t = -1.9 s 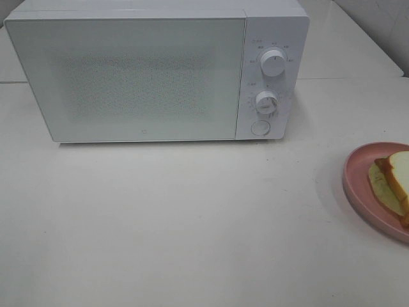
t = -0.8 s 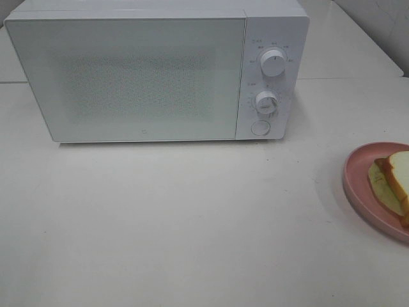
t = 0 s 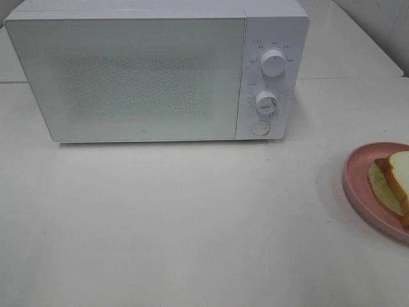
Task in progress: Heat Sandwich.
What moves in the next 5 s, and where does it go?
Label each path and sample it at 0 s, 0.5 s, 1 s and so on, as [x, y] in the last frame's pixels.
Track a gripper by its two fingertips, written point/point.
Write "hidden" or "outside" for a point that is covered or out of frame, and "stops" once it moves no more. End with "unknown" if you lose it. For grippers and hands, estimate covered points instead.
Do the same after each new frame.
black robot gripper: outside outside outside outside outside [294, 120]/[299, 120] [291, 120]/[296, 121] [288, 120]/[293, 122] [303, 123]/[305, 118] [305, 144]/[305, 138] [291, 146]/[291, 140]

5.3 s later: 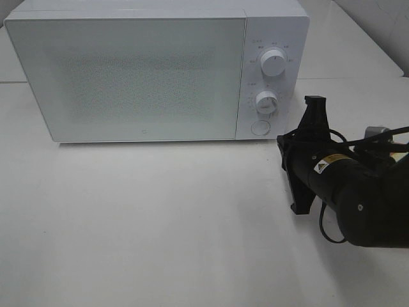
white microwave door: [131, 79] [131, 79] [131, 79] [131, 79] [131, 80] [131, 80] [131, 81] [112, 114] [91, 135] [72, 150] [72, 150]
black robot gripper: [280, 143]/[280, 138] [270, 140]/[270, 134] [265, 134]/[265, 129] [261, 132]/[261, 128] [260, 132]/[260, 127] [258, 131]/[258, 126] [257, 130]/[257, 126] [257, 130]/[257, 125] [257, 130]/[257, 125] [258, 130]/[258, 125] [261, 144]/[261, 139]

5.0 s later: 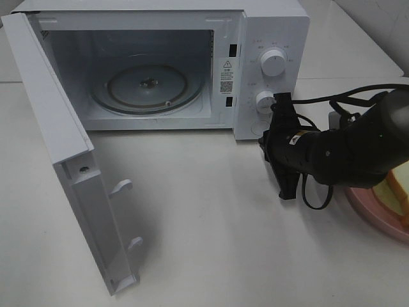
black robot gripper: [261, 144]/[261, 139] [269, 169]/[280, 164] [277, 193]/[299, 189] [305, 195]/[337, 183] [329, 190]/[365, 171] [337, 195]/[378, 174] [330, 208]/[381, 188] [329, 215]/[378, 195] [337, 212]/[370, 199] [350, 207]/[361, 200] [353, 206]/[360, 200]

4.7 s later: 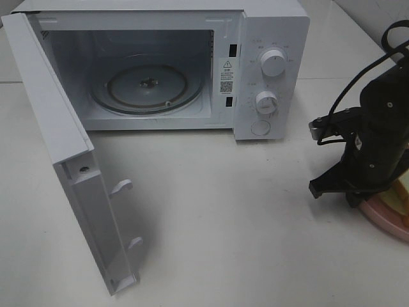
pink plate with sandwich: [408, 193] [408, 193] [408, 190] [408, 183] [408, 182] [406, 183] [382, 183] [351, 178] [309, 166] [276, 158] [256, 154]
black robot gripper: [353, 206]/[360, 200] [353, 206]/[360, 200] [364, 205]/[371, 199] [371, 204]/[378, 198] [375, 211]/[381, 205] [377, 221]/[381, 213] [369, 226]/[372, 217] [354, 220]/[355, 211] [325, 207]/[325, 198] [301, 198]/[301, 189] [290, 193]/[288, 183]

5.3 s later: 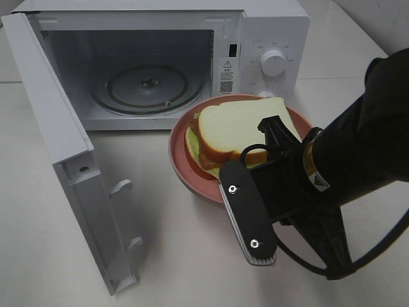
pink plate with sandwich: [243, 151] [232, 156] [222, 150] [197, 138] [172, 130] [152, 119] [143, 105] [140, 94] [141, 85] [143, 82] [145, 84]
black robot gripper: [282, 189]/[281, 179] [283, 186]/[280, 177] [278, 175]/[275, 166] [247, 162]/[244, 154] [216, 152]/[213, 144] [190, 139]/[188, 132] [174, 124]/[171, 117] [163, 111]/[161, 104] [160, 101]/[158, 95] [161, 98]/[159, 92] [162, 101]/[161, 90]

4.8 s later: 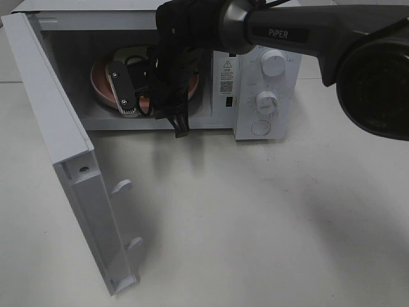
black robot gripper: [162, 99]/[160, 93] [162, 105]/[162, 86] [163, 110]/[164, 79] [163, 110]/[165, 68] [170, 117]/[174, 51] [190, 131]/[198, 47] [220, 155]/[237, 63] outside outside outside outside

